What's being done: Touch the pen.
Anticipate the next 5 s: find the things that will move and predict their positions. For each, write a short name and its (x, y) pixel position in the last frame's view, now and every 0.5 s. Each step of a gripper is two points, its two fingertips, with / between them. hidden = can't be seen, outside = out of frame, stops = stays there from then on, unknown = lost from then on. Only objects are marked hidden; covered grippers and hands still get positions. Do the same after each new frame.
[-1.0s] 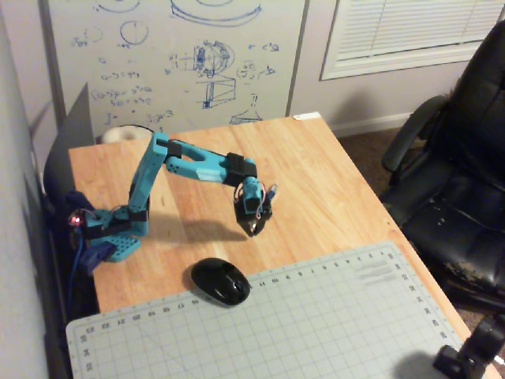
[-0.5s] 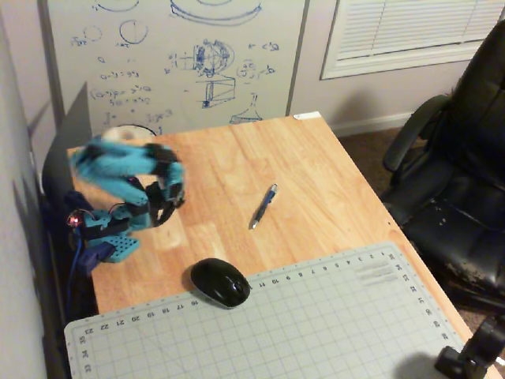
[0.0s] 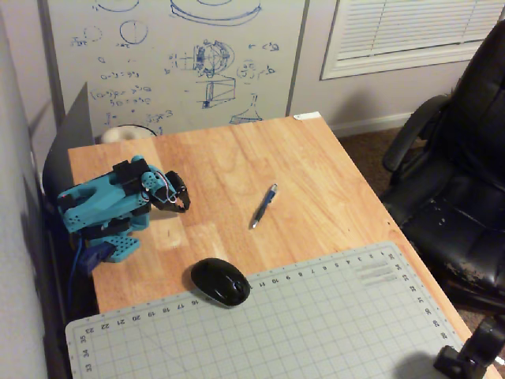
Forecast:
black robot gripper: (183, 212)/(186, 209) (198, 195)/(201, 193) (226, 189)/(229, 186) (248, 197)/(252, 194) (264, 198)/(267, 196) (264, 203)/(269, 201) stops

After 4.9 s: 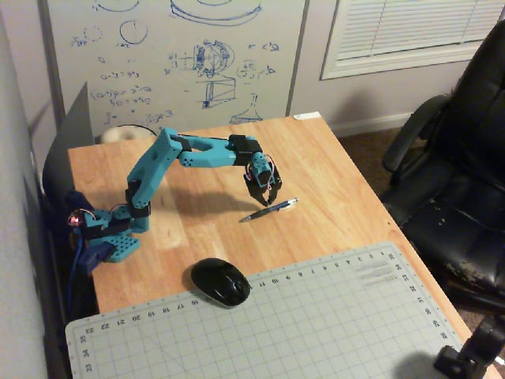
blue and black pen: (270, 209) (270, 209) (271, 219) (269, 226) (265, 227) (252, 210) (249, 204) stops
black robot gripper: (266, 206)/(270, 205) (266, 206)/(270, 205) (266, 211)/(271, 208) (266, 215)/(271, 211) (265, 215)/(269, 212) (261, 215)/(264, 213) (262, 210)/(265, 208) (264, 203)/(268, 201) stops

